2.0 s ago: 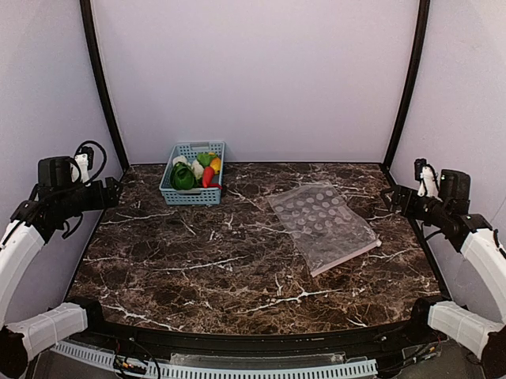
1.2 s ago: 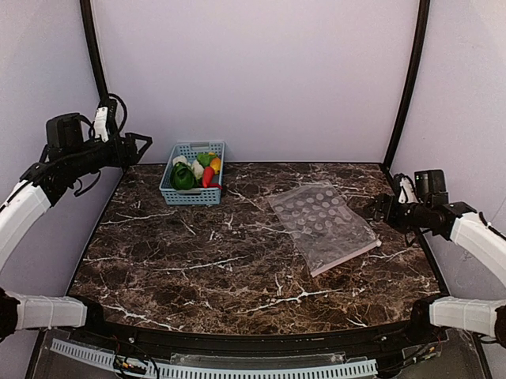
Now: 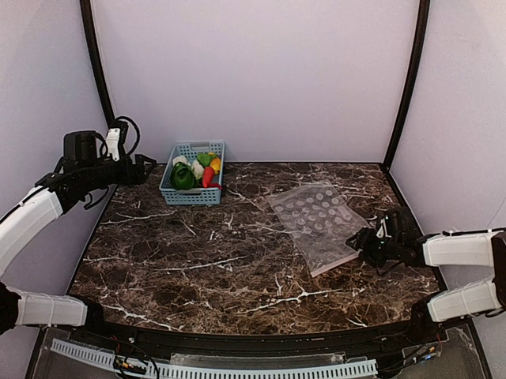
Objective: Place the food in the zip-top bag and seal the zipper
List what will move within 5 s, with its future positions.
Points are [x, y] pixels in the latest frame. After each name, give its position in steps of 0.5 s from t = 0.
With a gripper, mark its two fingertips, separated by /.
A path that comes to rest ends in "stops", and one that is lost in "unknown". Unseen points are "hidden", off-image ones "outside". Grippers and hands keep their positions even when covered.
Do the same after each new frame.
clear zip-top bag with white dots: [323, 226] [323, 226] [323, 226] [319, 224] [319, 224] [322, 217] [307, 207] [274, 213] [259, 228] [254, 229] [253, 231]
left gripper: [157, 161]/[156, 164] [157, 162]/[157, 165] [157, 162]/[157, 165] [157, 162]/[157, 165] [157, 162]/[157, 165] [166, 166]/[165, 169] [206, 188]/[206, 192] [230, 170]/[236, 192] [237, 175]/[237, 195] [241, 186]/[239, 197] [244, 200]/[243, 204]
right gripper: [346, 241]/[357, 250] [354, 241]/[363, 250] [351, 245]/[358, 252] [352, 248]/[356, 253] [356, 247]/[359, 250] [356, 219]/[358, 223] [320, 194]/[320, 198] [276, 212]/[277, 216] [272, 224]/[273, 229] [270, 227]/[272, 232] [271, 222]/[272, 229]

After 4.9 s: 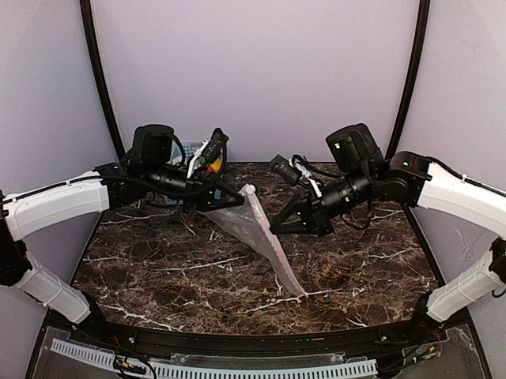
clear zip-top bag with white dots: [254, 231] [250, 232] [248, 231] [247, 231] stops
right gripper: [270, 227]/[272, 232] [275, 194]/[267, 210] [254, 197]/[247, 209] [247, 196]/[247, 201] [245, 197]/[246, 201] [244, 196]/[244, 201] stops

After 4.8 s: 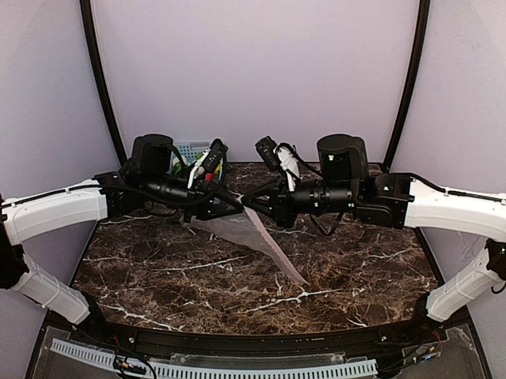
clear zip-top bag with white dots: [244, 231] [244, 231] [244, 231] [240, 227] [236, 223] [232, 220] [227, 217] [222, 214] [216, 209] [212, 207] [208, 205]
left gripper: [244, 207]/[243, 211] [243, 205]/[242, 209] [242, 202]/[241, 206] [240, 198]/[239, 202] [235, 193]/[234, 197] [229, 186]/[228, 190] [222, 180]/[222, 184] [216, 174]/[215, 178] [207, 167]/[206, 171] [199, 162]/[199, 166] [192, 158]/[191, 162]

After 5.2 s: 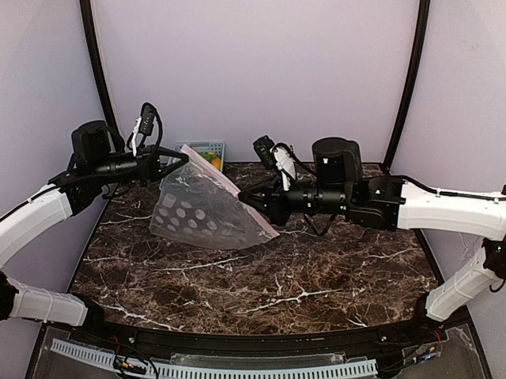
clear zip-top bag with white dots: [206, 205] [204, 204] [190, 197] [190, 195] [194, 195] [197, 195] [197, 195] [198, 195] [199, 197] [199, 201] [201, 206]
left gripper: [189, 156]/[188, 160] [187, 158]/[186, 162] [183, 149]/[183, 153] [183, 147]/[183, 151] [184, 148]/[184, 152] [185, 149]/[184, 153] [185, 149]/[184, 153] [185, 149]/[184, 153] [186, 151]/[185, 155] [189, 158]/[188, 162] [191, 161]/[190, 165]
right gripper: [238, 194]/[239, 199] [235, 199]/[236, 204] [237, 222]/[239, 226] [238, 219]/[240, 224] [238, 205]/[240, 210] [239, 192]/[240, 196] [238, 190]/[239, 195] [236, 190]/[238, 195] [237, 192]/[238, 196] [240, 200]/[242, 205] [244, 211]/[246, 215]

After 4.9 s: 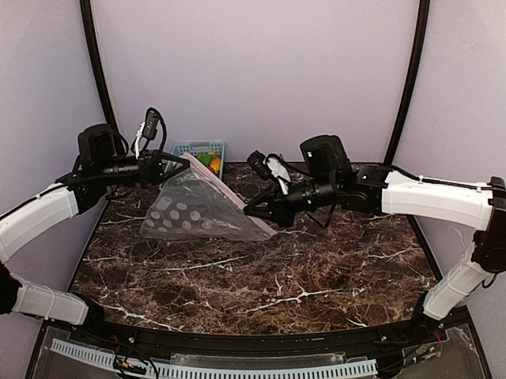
clear zip-top bag with white dots: [201, 205] [200, 206] [199, 207] [198, 207] [198, 207] [197, 206] [195, 202] [194, 198] [201, 202] [211, 210] [219, 217]
left gripper: [191, 161]/[190, 165] [191, 162]/[190, 166] [189, 162]/[188, 166] [188, 162]/[187, 166] [187, 162]/[187, 166] [186, 161]/[186, 165] [184, 157]/[184, 161] [182, 153]/[182, 157] [192, 160]/[192, 164] [206, 172]/[206, 176] [218, 182]/[218, 187]
right gripper: [244, 208]/[245, 213] [245, 217]/[247, 222] [247, 222]/[249, 227] [250, 226]/[251, 231] [252, 229]/[254, 234] [254, 233]/[256, 237] [257, 241]/[259, 246] [260, 250]/[262, 254] [259, 242]/[261, 246] [256, 230]/[258, 234] [254, 218]/[255, 222]

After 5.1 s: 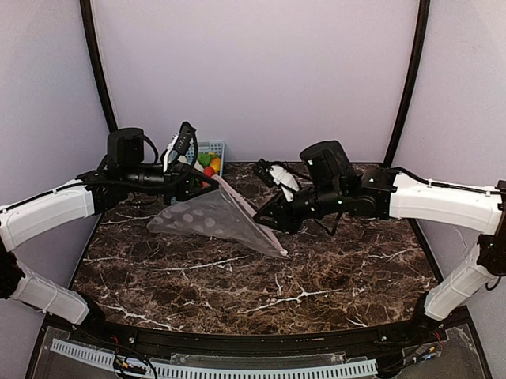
clear zip-top bag with white dots: [219, 217] [250, 203] [281, 190] [310, 183] [306, 211] [296, 221] [294, 222] [293, 223] stops
left gripper: [219, 182]/[219, 187] [211, 170]/[216, 181] [203, 158]/[212, 175] [217, 172]/[224, 186] [247, 200]/[249, 207] [263, 214]/[263, 218] [270, 213]/[270, 217] [270, 215]/[270, 219] [262, 217]/[262, 221] [255, 220]/[255, 224] [248, 222]/[248, 226]
right gripper: [253, 217]/[255, 222] [287, 192]/[289, 197] [321, 168]/[323, 173] [330, 161]/[332, 166] [293, 193]/[295, 197] [271, 205]/[272, 209] [270, 205]/[270, 209] [270, 207]/[270, 211] [276, 208]/[277, 212] [283, 207]/[284, 211] [291, 206]/[292, 210]

